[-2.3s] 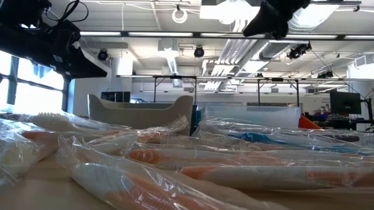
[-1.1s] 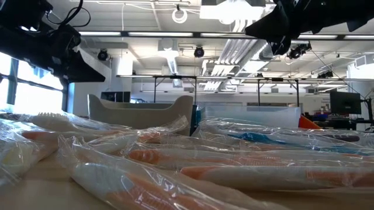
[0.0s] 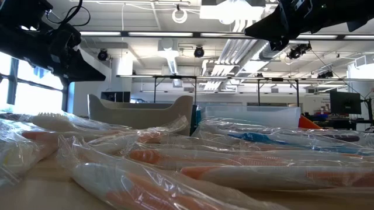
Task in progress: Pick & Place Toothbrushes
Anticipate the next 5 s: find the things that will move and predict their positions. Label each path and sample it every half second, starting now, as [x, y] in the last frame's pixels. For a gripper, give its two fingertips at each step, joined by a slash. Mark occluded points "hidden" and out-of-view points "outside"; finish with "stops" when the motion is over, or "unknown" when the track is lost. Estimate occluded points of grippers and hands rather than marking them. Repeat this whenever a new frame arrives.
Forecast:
robot's right gripper: [245, 32]/[245, 32] [243, 24]/[243, 24] [244, 14]/[244, 14] [240, 35]/[240, 35] [252, 64]/[251, 64] [275, 74]/[271, 80] [290, 78]/[287, 84] [292, 82]/[291, 87] [281, 76]/[279, 82] [281, 75]/[280, 82] [282, 78]/[281, 84]

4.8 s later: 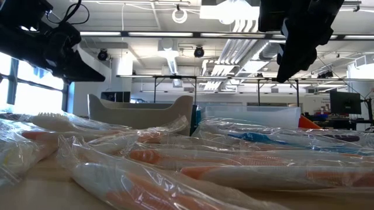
wrapped dark purple and white toothbrush: [316, 136] [316, 136] [316, 137] [315, 138] [314, 138] [310, 138] [305, 129] [284, 89] [262, 76] [255, 86] [248, 95]
robot's right gripper: [281, 75]/[280, 82] [295, 96]/[291, 101] [314, 127]/[309, 130] [318, 142]/[314, 144] [312, 141]/[308, 142] [311, 142]/[308, 142] [307, 136]/[307, 136] [300, 73]/[300, 73] [282, 36]/[282, 36] [265, 59]/[265, 59] [263, 82]/[263, 82]

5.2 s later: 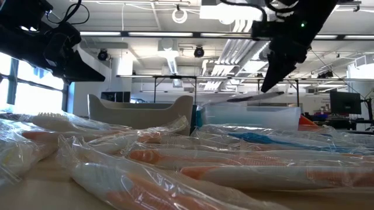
wrapped dark purple and white toothbrush: [245, 99] [244, 110] [243, 113] [244, 117] stops
robot's right gripper: [263, 92]/[263, 92] [264, 109]/[264, 109] [262, 110]/[263, 109] [258, 99]/[259, 99] [249, 46]/[249, 52] [267, 34]/[266, 42] [272, 32]/[271, 39] [238, 36]/[240, 38] [232, 47]/[235, 48] [228, 68]/[231, 69] [220, 64]/[223, 65]

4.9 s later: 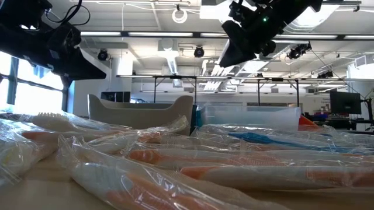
robot's left gripper: [106, 76]/[106, 76] [110, 66]/[110, 66] [109, 68]/[109, 68] [108, 72]/[108, 72] stops
robot's right gripper: [221, 65]/[224, 65] [217, 64]/[220, 65] [217, 65]/[220, 66] [239, 67]/[239, 68] [331, 75]/[331, 76] outside outside outside outside outside outside

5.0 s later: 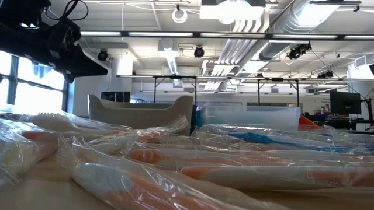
wrapped blue toothbrush: hidden hidden hidden hidden [354, 96] [316, 47] [249, 15] [234, 23] [221, 34] [208, 45] [206, 43]
robot's left gripper: [108, 73]/[108, 73] [107, 74]/[107, 74] [107, 74]/[107, 74] [107, 74]/[107, 74] [107, 74]/[107, 74] [107, 74]/[107, 74] [107, 74]/[107, 74] [107, 74]/[107, 74] [111, 61]/[111, 61] [111, 61]/[111, 61] [113, 51]/[113, 50]
robot's right gripper: outside outside outside outside outside [320, 53]/[319, 55] [246, 16]/[246, 17] [235, 32]/[236, 33] [217, 50]/[218, 50] [209, 55]/[210, 55] [206, 52]/[207, 52]

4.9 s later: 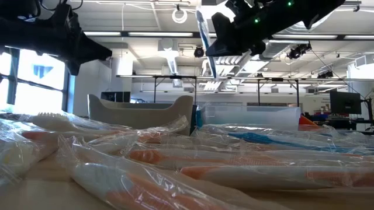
robot's left gripper: [113, 52]/[113, 52] [114, 42]/[114, 35] [118, 22]/[115, 14] [145, 27]/[145, 21] [169, 28]/[169, 21] [180, 27]/[180, 20] [180, 20]/[180, 12] [199, 31]/[201, 24] [204, 29]/[205, 22] [205, 27]/[205, 25] [205, 26]/[205, 26]

